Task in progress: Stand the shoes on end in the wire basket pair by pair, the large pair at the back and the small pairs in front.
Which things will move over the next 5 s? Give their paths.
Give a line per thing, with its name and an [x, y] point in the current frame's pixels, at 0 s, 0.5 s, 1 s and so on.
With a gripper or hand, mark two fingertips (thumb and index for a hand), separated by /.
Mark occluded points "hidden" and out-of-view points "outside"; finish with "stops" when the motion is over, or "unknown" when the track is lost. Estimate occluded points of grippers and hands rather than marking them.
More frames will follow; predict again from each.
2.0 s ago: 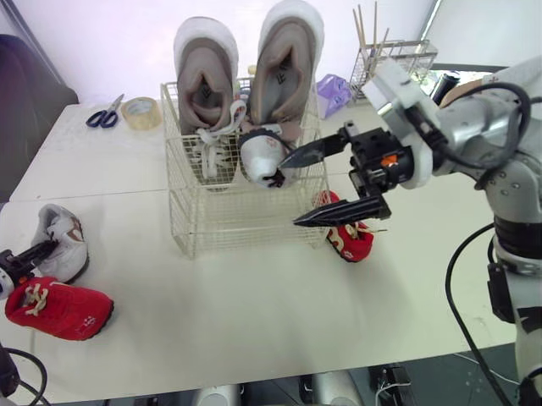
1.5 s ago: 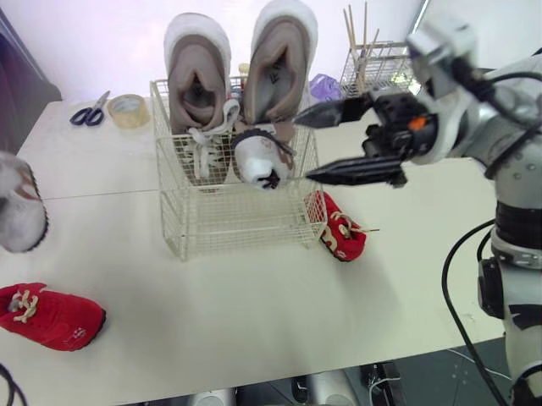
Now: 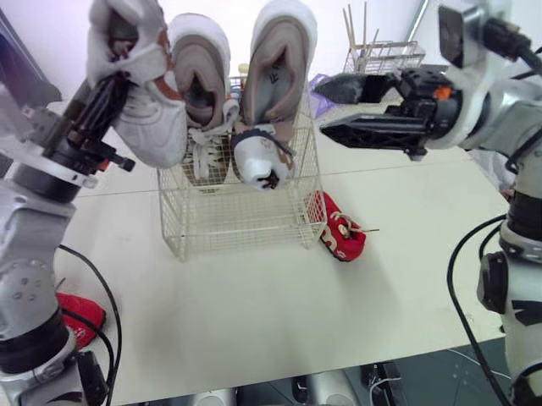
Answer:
small white shoe: [141, 80] [177, 101] [207, 117] [215, 122] [223, 135] [219, 149] [218, 165] stops
left gripper: [108, 66]/[125, 74] [148, 93]/[164, 100] [181, 115]/[196, 123] [187, 123]/[203, 132] [192, 137]/[211, 148] [193, 140]/[218, 165] [169, 162]/[208, 184] [132, 172]/[169, 191] [75, 149]/[115, 162] [175, 249]/[190, 282] [213, 271]/[227, 314]
right gripper: [312, 88]/[319, 129] [317, 106]/[327, 148] [322, 121]/[334, 164] [321, 118]/[333, 161] [314, 111]/[327, 154] [312, 114]/[324, 156] [305, 117]/[318, 159] [306, 128]/[319, 170] [319, 118]/[322, 157] [377, 177]/[366, 200] [379, 239]/[358, 262]

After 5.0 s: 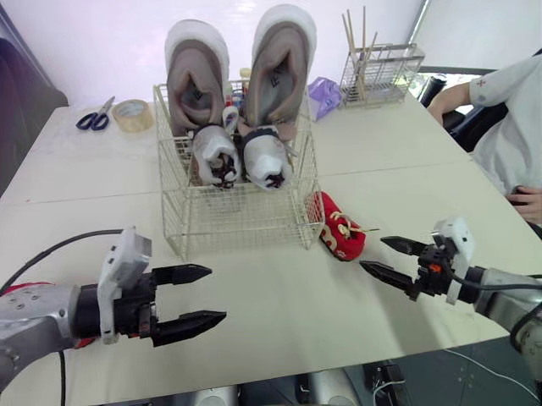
small white shoe: [218, 165] [220, 165] [220, 165] [216, 162] [206, 162] [207, 160] [207, 160] [206, 160] [207, 160] stops
small red shoe: [337, 226] [339, 226] [338, 222] [440, 161] [394, 15] [290, 163] [274, 228] [271, 240] [275, 238] [266, 192] [259, 141]
left gripper: [213, 271]/[227, 314] [213, 264]/[228, 304] [209, 260]/[226, 296] [210, 233]/[232, 261] [199, 240]/[217, 266] [133, 188]/[142, 220] [203, 218]/[197, 261] [248, 227]/[240, 261] [247, 240]/[254, 260] [241, 217]/[251, 227] [240, 189]/[250, 187]
right gripper: [379, 239]/[358, 262] [362, 239]/[338, 257] [353, 234]/[327, 239] [478, 167]/[449, 186] [432, 34]/[402, 59] [319, 115]/[349, 154] [275, 171]/[322, 196] [270, 181]/[315, 206] [257, 165]/[312, 208] [357, 81]/[362, 131] [343, 112]/[335, 107]

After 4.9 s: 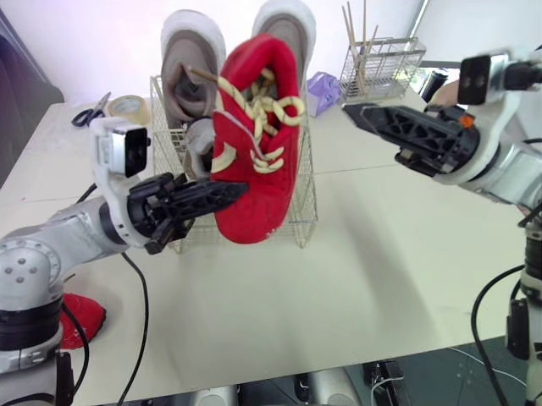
small red shoe: [257, 140] [266, 149] [267, 154] [269, 160] [270, 165] [273, 169] [292, 139] [282, 183] [278, 191] [281, 178] [285, 175]
left gripper: [239, 188]/[249, 186] [246, 192]/[256, 192] [247, 194]/[257, 196] [248, 197]/[259, 200] [250, 199]/[260, 204] [250, 200]/[259, 205] [212, 192]/[222, 224] [191, 202]/[201, 239] [185, 204]/[195, 241] stops
right gripper: [349, 110]/[341, 106] [320, 121]/[311, 113] [312, 127]/[303, 130] [304, 132]/[294, 147] [296, 138]/[286, 163] [296, 147]/[289, 156] [318, 127]/[309, 137] [297, 163]/[294, 184] [292, 165]/[288, 191] [297, 154]/[293, 180] [299, 154]/[297, 180]

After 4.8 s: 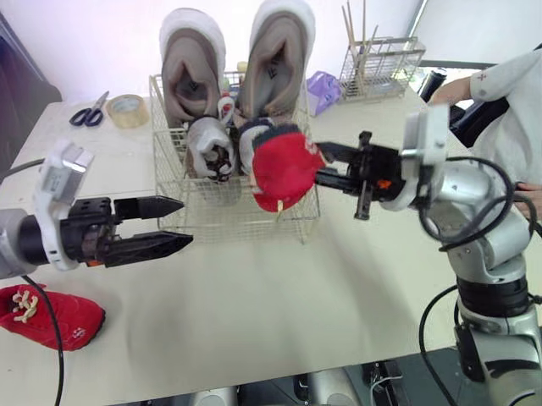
small white shoe: [213, 158] [213, 158] [213, 158] [210, 159] [201, 160] [212, 159] stops
small red shoe: [285, 168] [285, 189] [277, 199] [270, 201] [263, 202] [272, 200] stops
small red shoe: [50, 317] [50, 317] [50, 317] [48, 320] [40, 330] [48, 321] [50, 319] [50, 319] [53, 312] [41, 298] [109, 147]
left gripper: [185, 205]/[194, 238] [187, 202]/[196, 234] [187, 201]/[199, 231] [148, 187]/[165, 206] outside [0, 313]/[16, 333] [3, 313]/[20, 328] [9, 310]/[25, 318] [25, 294]/[35, 298] [18, 286]/[28, 290] [78, 126]/[92, 128]
right gripper: [301, 146]/[298, 173] [296, 169]/[294, 193] [299, 173]/[290, 212] [352, 133]/[343, 178] [314, 114]/[347, 181] [288, 164]/[337, 237] [285, 166]/[329, 235] [285, 161]/[323, 226] [290, 164]/[326, 229] [301, 154]/[329, 219] [316, 132]/[327, 187]
human hand: [517, 184]/[506, 194] [517, 184]/[506, 194] [513, 184]/[505, 194] [508, 179]/[500, 188] [489, 169]/[484, 175] outside outside outside outside [495, 176]/[490, 181] [495, 173]/[490, 178]

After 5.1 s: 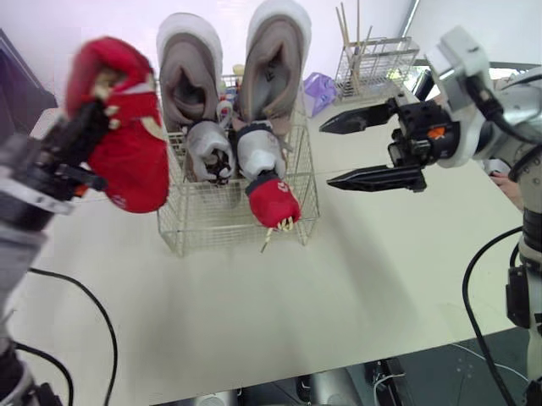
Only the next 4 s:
small red shoe: [120, 124] [168, 148] [193, 160] [203, 171] [204, 179] [208, 187] [212, 194] [217, 201] [219, 205]
left gripper: [87, 101]/[102, 103] [135, 129]/[156, 133] [162, 142]/[180, 151] [174, 155]/[190, 168] [176, 166]/[192, 178] [175, 177]/[193, 189] [165, 192]/[187, 202] [154, 206]/[180, 215] [147, 215]/[176, 223]
right gripper: [318, 129]/[326, 182] [325, 118]/[334, 168] [323, 115]/[332, 164] [321, 113]/[331, 162] [320, 112]/[329, 161] [317, 120]/[326, 169] [314, 142]/[323, 191] [311, 164]/[320, 212] [309, 177]/[318, 225]

